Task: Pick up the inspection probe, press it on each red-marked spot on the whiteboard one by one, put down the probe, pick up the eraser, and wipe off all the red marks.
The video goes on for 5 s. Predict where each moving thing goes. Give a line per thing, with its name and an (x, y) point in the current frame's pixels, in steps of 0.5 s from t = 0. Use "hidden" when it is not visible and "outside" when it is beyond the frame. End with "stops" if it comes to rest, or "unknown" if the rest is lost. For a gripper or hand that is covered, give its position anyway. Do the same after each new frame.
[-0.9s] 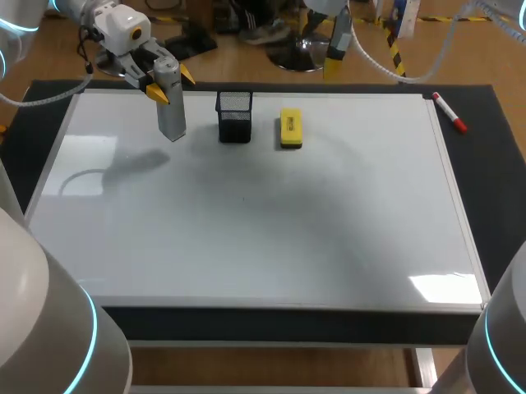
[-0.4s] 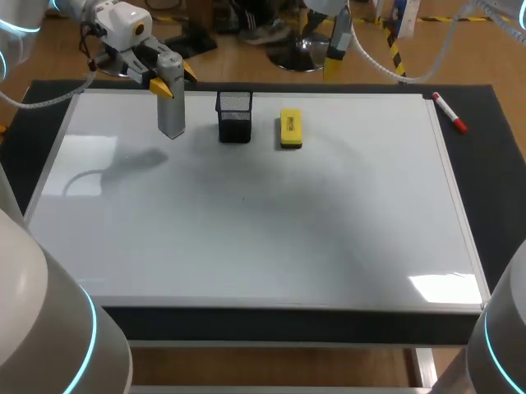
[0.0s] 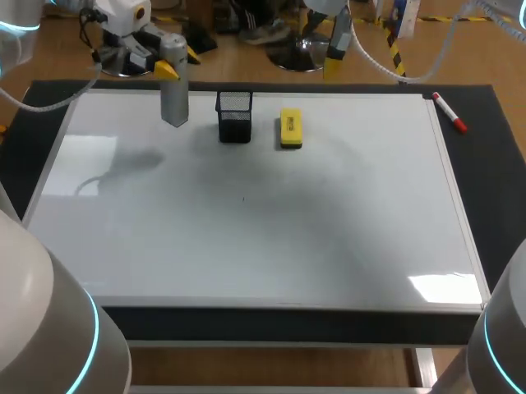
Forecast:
gray inspection probe: (174, 80) (189, 63) (209, 57) (220, 57) (225, 60) (229, 65) (230, 67) (231, 72) (233, 79) (235, 87) (234, 92)
robot's left gripper: (187, 65) (202, 45) (220, 36) (231, 40) (237, 39) (240, 44) (241, 46) (240, 50) (244, 58) (245, 68) (244, 73)

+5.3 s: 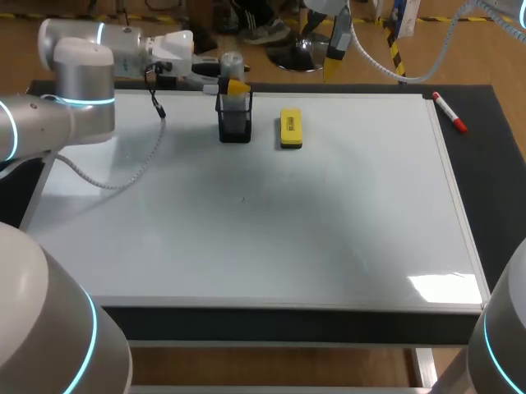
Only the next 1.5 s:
robot's left gripper: (244, 76) (244, 78) (242, 76) (230, 68)

